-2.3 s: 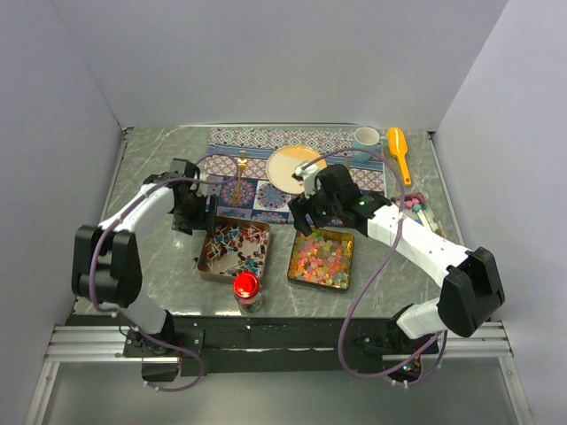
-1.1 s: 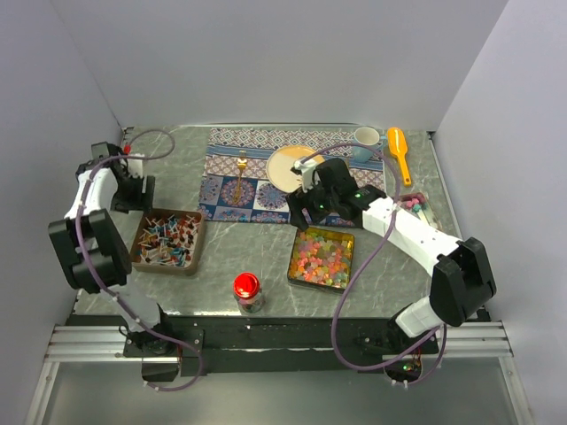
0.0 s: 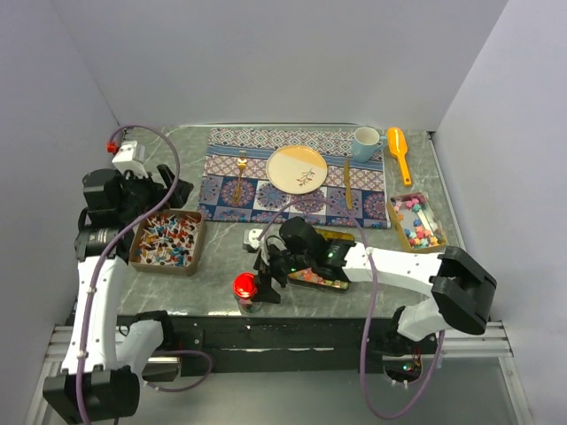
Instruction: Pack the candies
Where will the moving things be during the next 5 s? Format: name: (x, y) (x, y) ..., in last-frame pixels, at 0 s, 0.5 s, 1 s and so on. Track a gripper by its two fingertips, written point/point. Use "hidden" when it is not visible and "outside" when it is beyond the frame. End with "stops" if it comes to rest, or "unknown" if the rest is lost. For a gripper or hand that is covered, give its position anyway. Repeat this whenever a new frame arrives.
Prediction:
glass jar with red lid: (248, 291) (246, 291) (254, 267) (262, 245) (263, 245) (263, 245) (263, 245) (263, 245) (264, 244) (265, 243) (269, 243)
robot's left gripper: (163, 185)/(192, 184) (154, 187)/(183, 185) (157, 189)/(185, 186) (179, 224)/(201, 221) (221, 236)/(243, 242) (244, 260)/(266, 274) (242, 259)/(266, 273) (252, 255)/(273, 273) (250, 245)/(272, 262) (257, 246)/(273, 261) (261, 247)/(276, 262)
robot's right gripper: (250, 299)/(253, 270) (236, 305)/(241, 275) (244, 284)/(253, 255) (254, 257)/(267, 232) (272, 210)/(292, 185) (318, 183)/(344, 166) (320, 176)/(340, 159) (305, 167)/(318, 152) (308, 197)/(310, 175) (294, 225)/(281, 201) (280, 245)/(260, 222)

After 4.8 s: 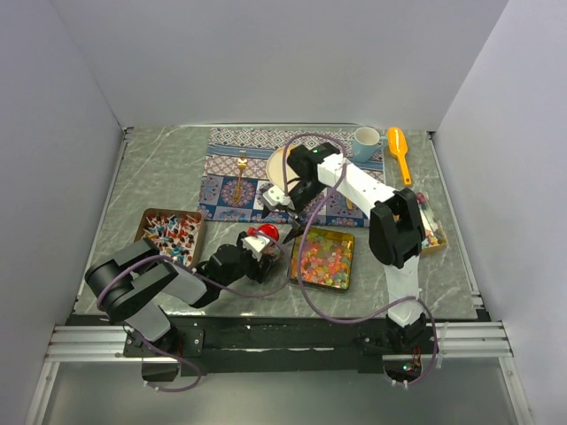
glass jar with red lid: (268, 243) (271, 243) (272, 242) (270, 241) (273, 241) (275, 240) stops
robot's right gripper: (283, 242)/(263, 219) (282, 250)/(262, 228) (307, 253)/(291, 231) (292, 225)/(278, 201) (283, 244)/(263, 223) (310, 252)/(295, 230) (295, 223)/(280, 198) (281, 238)/(262, 215) (280, 242)/(267, 226) (294, 252)/(281, 232) (313, 240)/(303, 219)

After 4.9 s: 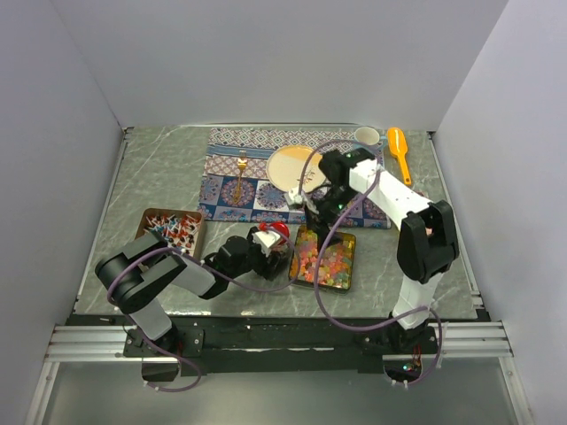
robot's right gripper: (317, 251)/(307, 231) (284, 234)/(268, 210) (288, 247)/(271, 225) (308, 250)/(295, 229) (302, 229)/(290, 204) (289, 239)/(271, 215) (286, 241)/(273, 224) (290, 249)/(281, 232) (286, 248)/(287, 230) (310, 245)/(314, 220) (291, 235)/(277, 210)

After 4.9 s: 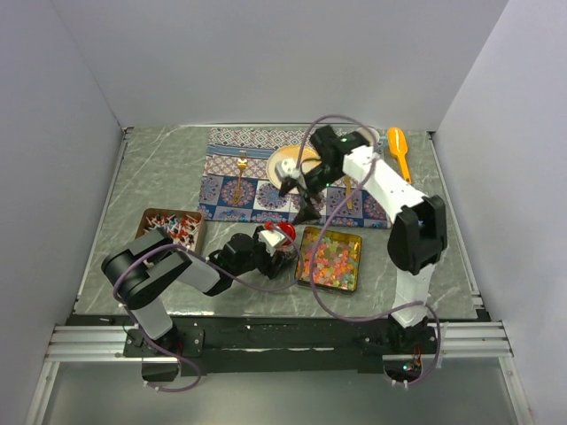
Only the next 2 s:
robot's right gripper: (291, 225)/(279, 199) (290, 251)/(273, 228) (285, 248)/(273, 229) (284, 244)/(279, 225) (281, 243)/(281, 223)

